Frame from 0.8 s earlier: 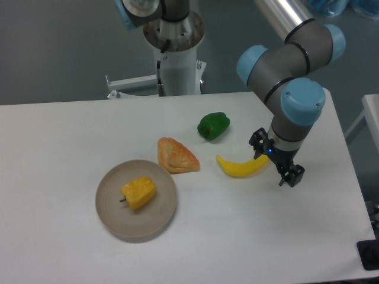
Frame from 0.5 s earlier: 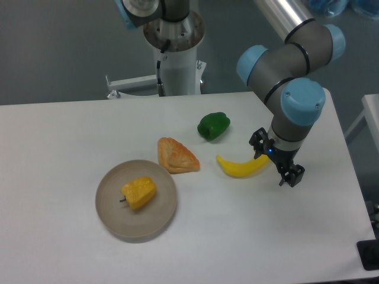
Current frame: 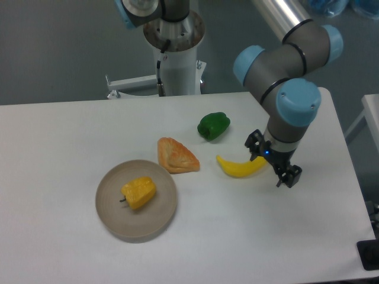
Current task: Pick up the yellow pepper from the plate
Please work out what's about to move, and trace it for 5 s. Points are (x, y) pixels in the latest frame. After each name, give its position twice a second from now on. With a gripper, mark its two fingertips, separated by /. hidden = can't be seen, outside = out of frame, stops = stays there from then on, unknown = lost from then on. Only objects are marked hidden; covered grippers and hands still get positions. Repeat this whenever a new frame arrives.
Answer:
yellow bell pepper: (139, 192) (139, 192) (139, 192) (139, 192) (139, 192) (142, 193) (167, 186) (214, 168) (253, 155) (259, 162) (261, 164)
gripper: (280, 184)/(256, 160) (227, 188)/(202, 166) (184, 189)/(158, 169) (151, 203)/(125, 185) (143, 200)/(119, 182) (136, 195)/(135, 194) (155, 188)/(154, 187) (220, 162)/(219, 162) (255, 157)/(254, 156) (261, 163)/(259, 162) (262, 165)/(261, 164)

